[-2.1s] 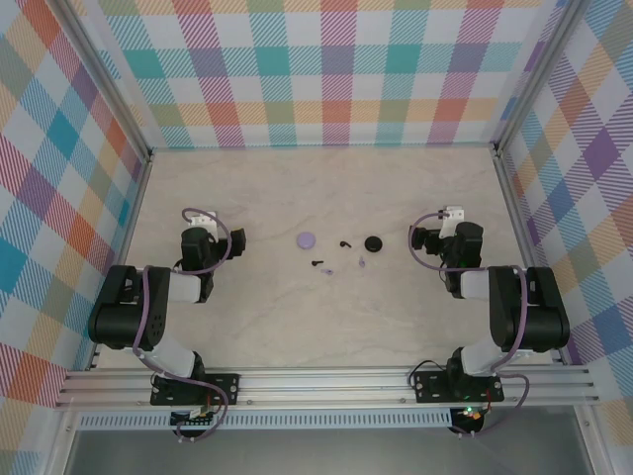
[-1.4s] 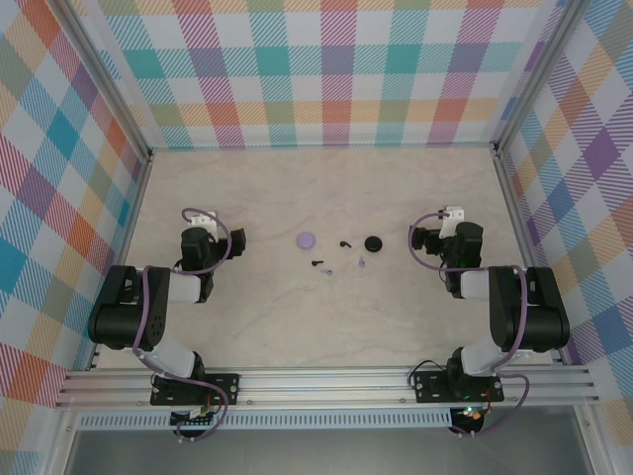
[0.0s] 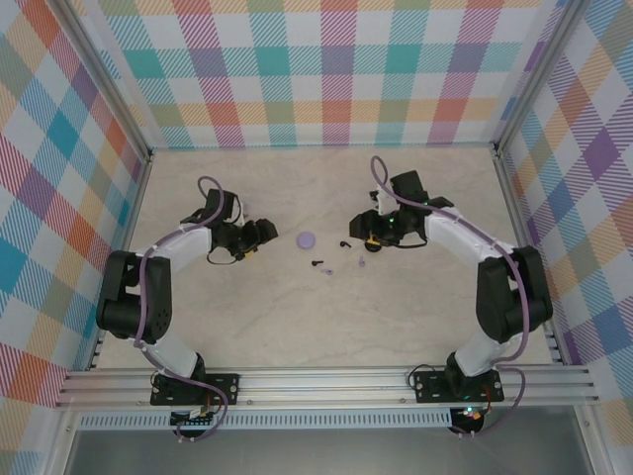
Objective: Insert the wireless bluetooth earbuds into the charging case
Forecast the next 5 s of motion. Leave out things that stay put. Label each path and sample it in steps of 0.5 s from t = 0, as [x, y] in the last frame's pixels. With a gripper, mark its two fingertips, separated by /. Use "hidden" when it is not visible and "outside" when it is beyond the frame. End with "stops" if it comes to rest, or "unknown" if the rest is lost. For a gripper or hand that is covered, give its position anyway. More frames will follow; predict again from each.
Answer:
purple charging case: [306, 239] [306, 239] [306, 239] [306, 239] [305, 240] [305, 241] [305, 241] [305, 236] [305, 210] [324, 202] [335, 204]
robot's left gripper: [258, 249]/[276, 237] [277, 246]/[290, 237] [283, 246]/[295, 237] [288, 245]/[298, 236] [294, 242]/[303, 234] [298, 242]/[304, 235] [301, 243]/[307, 237] [301, 242]/[304, 239] [300, 207]/[303, 206] [324, 197]/[326, 200] [334, 201]/[335, 204]
robot's right gripper: [350, 234]/[363, 238] [324, 239]/[330, 242] [316, 239]/[322, 242] [312, 238]/[317, 242] [309, 239]/[314, 242] [309, 240]/[313, 243] [309, 240]/[313, 243] [312, 240]/[319, 245] [338, 208]/[349, 209] [346, 215]/[349, 213] [343, 213]/[343, 210]

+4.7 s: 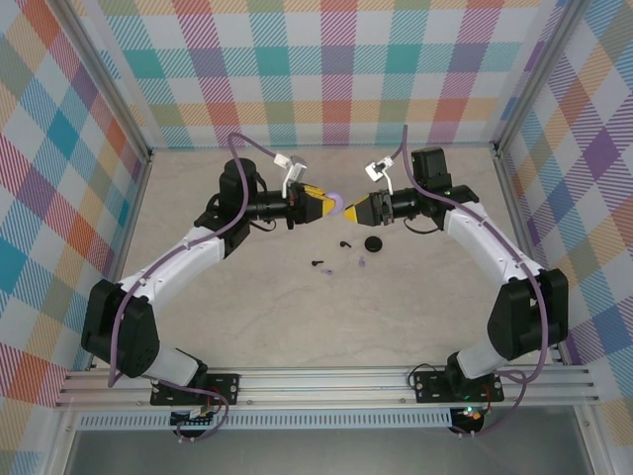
purple charging case: [332, 204] [336, 204] [340, 202] [341, 200] stops
robot's right gripper: [344, 216]/[346, 213] [342, 212]/[342, 208] [340, 211]/[341, 208] [341, 209]/[342, 206] [344, 206]/[345, 204] [346, 203]/[347, 201] [346, 205]/[347, 202] [348, 208]/[348, 205] [347, 210]/[349, 205] [350, 207]/[352, 203] [352, 207]/[353, 205]

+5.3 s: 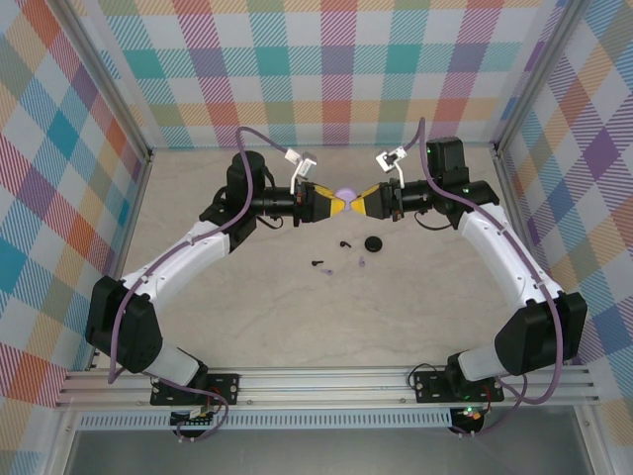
purple charging case: [345, 200] [345, 199] [346, 199] [346, 199] [346, 199] [346, 198] [346, 198] [347, 203] [347, 215] stops
robot's left gripper: [343, 202]/[344, 205] [343, 202]/[344, 205] [343, 202]/[344, 205] [344, 202]/[345, 205] [344, 202]/[345, 205] [344, 202]/[345, 205] [344, 201]/[345, 205] [346, 205]/[347, 209] [344, 217]/[345, 221] stops

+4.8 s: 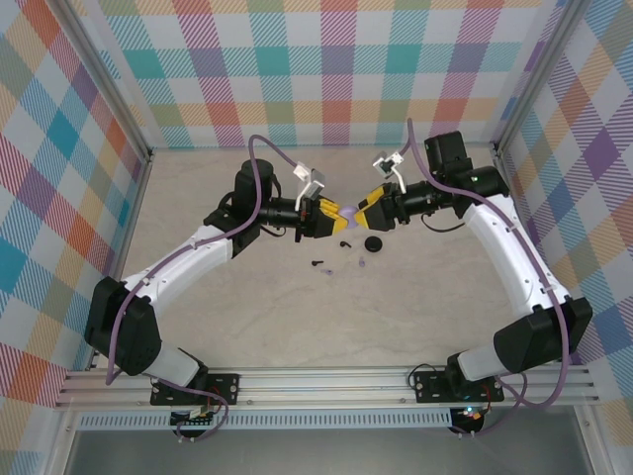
robot's right gripper: [355, 219]/[360, 208] [354, 218]/[359, 208] [354, 213]/[361, 203] [355, 206]/[364, 196] [362, 205]/[369, 195] [359, 212]/[362, 205] [355, 213]/[357, 208] [356, 211]/[356, 209] [354, 209]/[354, 208] [354, 209]/[354, 208] [360, 207]/[361, 206]

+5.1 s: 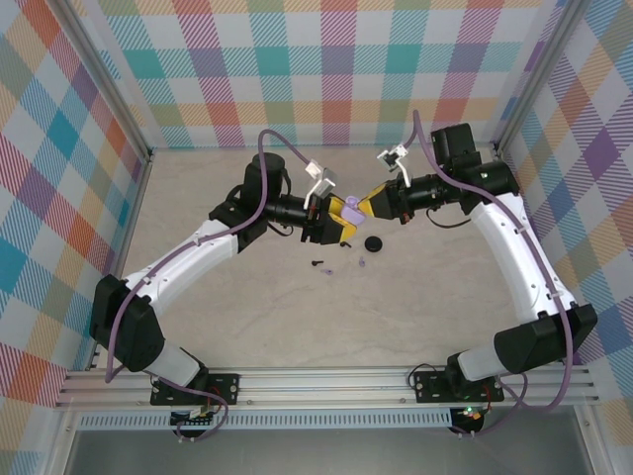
purple charging case: [353, 211] [357, 209] [360, 208] [364, 207] [360, 211] [358, 212] [358, 213] [352, 222] [343, 230] [337, 232] [334, 236]
robot's left gripper: [355, 218]/[355, 230] [351, 216]/[351, 228] [346, 213]/[348, 225] [344, 196]/[349, 202] [352, 208]/[359, 212] [357, 216]/[361, 219] [359, 220]/[360, 221] [353, 229]/[354, 231] [345, 234]/[345, 239] [337, 235]/[338, 239] [335, 240]/[336, 245]
robot's right gripper: [361, 207]/[361, 206] [363, 206]/[363, 206] [366, 207]/[366, 207] [370, 206]/[371, 206] [366, 209]/[367, 209] [364, 210]/[365, 210] [365, 211]/[366, 210] [370, 207]/[381, 197] [377, 222]/[390, 216] [378, 235]/[391, 234] [370, 249]/[381, 250]

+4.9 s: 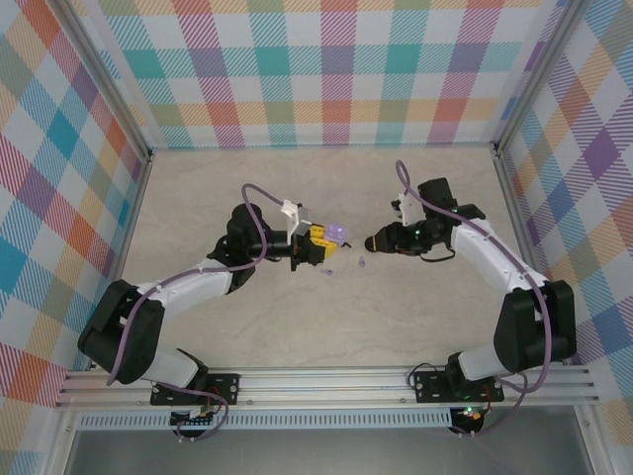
robot's right gripper: [374, 247]/[385, 248] [359, 256]/[369, 257] [355, 260]/[366, 260] [358, 267]/[364, 266] [366, 271]/[371, 269] [364, 265]/[372, 263] [370, 258]/[371, 258] [366, 259]/[368, 258] [355, 267]/[357, 266] [356, 277]/[359, 276] [359, 256]/[361, 255]

